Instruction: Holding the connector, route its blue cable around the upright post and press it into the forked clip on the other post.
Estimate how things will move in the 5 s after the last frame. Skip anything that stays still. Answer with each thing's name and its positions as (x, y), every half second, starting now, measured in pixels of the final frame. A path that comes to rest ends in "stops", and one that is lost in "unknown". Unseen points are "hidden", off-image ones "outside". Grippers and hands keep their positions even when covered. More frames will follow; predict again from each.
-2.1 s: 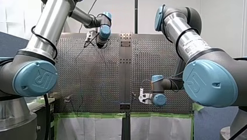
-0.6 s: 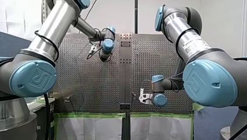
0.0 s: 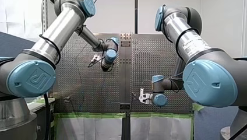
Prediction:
thin blue cable with connector: (86, 91) (82, 90) (80, 90) (79, 90) (78, 93) (79, 96) (79, 97) (80, 98) (81, 99) stops
robot's left gripper: (105, 69) (106, 77) (104, 82) (103, 88) (105, 99) (108, 103) (112, 104) (116, 103) (117, 106) (121, 105) (123, 107)

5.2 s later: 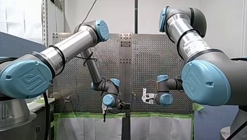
robot's left gripper: (122, 106) (122, 102) (123, 98) (122, 96) (123, 96) (122, 96) (122, 97) (125, 97) (126, 98) stops
robot's right gripper: (150, 98) (149, 99) (149, 99) (150, 99) (150, 99) (150, 99) (152, 100) (155, 103) (157, 101) stops

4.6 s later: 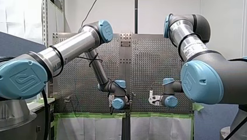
thin blue cable with connector: (85, 99) (85, 99) (85, 99) (86, 98) (86, 97) (85, 96) (84, 93) (83, 91) (82, 90) stops
robot's left gripper: (128, 97) (128, 99) (128, 98) (130, 95) (129, 94) (129, 93) (129, 92) (128, 92) (128, 92) (127, 94) (126, 92)
robot's right gripper: (158, 100) (158, 100) (158, 99) (159, 98) (159, 96) (158, 94) (158, 93) stops

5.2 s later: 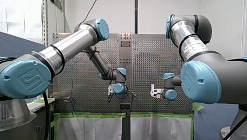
robot's left gripper: (126, 90) (125, 91) (122, 95) (122, 99) (123, 96) (126, 96) (130, 93) (124, 101) (129, 100) (129, 98) (128, 98)

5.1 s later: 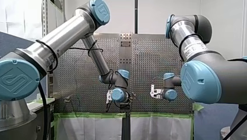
robot's left gripper: (128, 98) (126, 98) (126, 98) (125, 97) (125, 100) (124, 106) (124, 100) (127, 93) (126, 93) (124, 98) (124, 99)

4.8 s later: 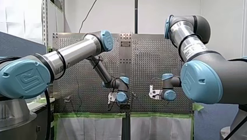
robot's left gripper: (125, 99) (123, 99) (122, 101) (126, 99) (126, 103) (128, 99) (125, 106) (126, 104) (127, 102) (127, 101) (128, 100)
robot's right gripper: (158, 94) (157, 94) (157, 97) (157, 99) (157, 99) (156, 102) (155, 98) (155, 94) (154, 93) (152, 93) (151, 93)

